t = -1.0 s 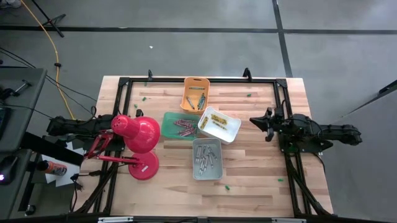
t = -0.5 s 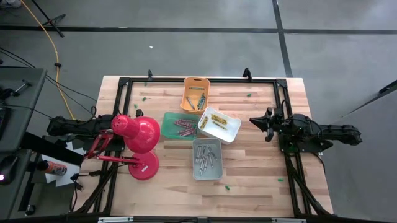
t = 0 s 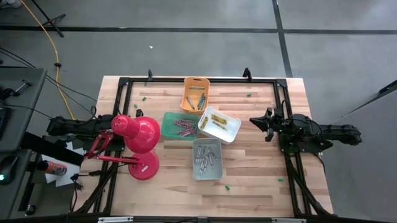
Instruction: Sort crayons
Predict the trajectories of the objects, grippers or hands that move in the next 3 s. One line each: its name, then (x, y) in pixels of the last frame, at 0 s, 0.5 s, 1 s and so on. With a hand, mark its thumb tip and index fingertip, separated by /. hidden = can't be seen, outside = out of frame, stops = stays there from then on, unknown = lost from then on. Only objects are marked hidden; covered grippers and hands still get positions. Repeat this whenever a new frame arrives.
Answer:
human hand: outside (0, 191)/(7, 186) (0, 167)/(9, 160) (0, 165)/(6, 157) stops

